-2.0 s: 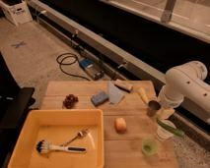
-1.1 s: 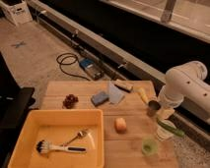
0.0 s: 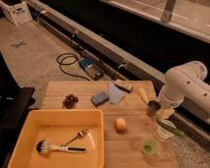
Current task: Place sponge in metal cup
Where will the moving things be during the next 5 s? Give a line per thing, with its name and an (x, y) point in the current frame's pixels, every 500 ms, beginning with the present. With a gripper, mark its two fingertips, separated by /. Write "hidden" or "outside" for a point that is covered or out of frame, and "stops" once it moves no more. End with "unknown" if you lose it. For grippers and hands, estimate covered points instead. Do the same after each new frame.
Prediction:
robot's right gripper: (163, 120)/(158, 100) (160, 116)/(154, 96) (138, 109)/(130, 91) (125, 109)/(114, 92) (122, 106)/(111, 89) (112, 96)/(102, 81) (102, 96)/(92, 82) (103, 96)/(93, 82) (105, 99)/(96, 86) (103, 103)/(95, 91) (102, 106)/(94, 95)

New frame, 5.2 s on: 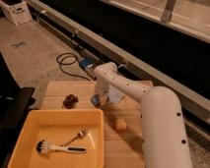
blue sponge: (100, 99) (100, 94) (110, 89) (126, 82) (137, 82) (140, 83) (148, 88) (158, 95) (159, 100) (154, 102) (154, 104)
robot's right gripper: (101, 106)/(94, 97) (98, 99)/(97, 97) (102, 88)/(101, 87) (120, 81)/(120, 80) (136, 86)/(136, 85) (136, 86)/(136, 84) (141, 89)/(141, 88) (156, 99)/(155, 94) (155, 109)/(155, 93) (151, 111)/(151, 92) (156, 112)/(158, 93)

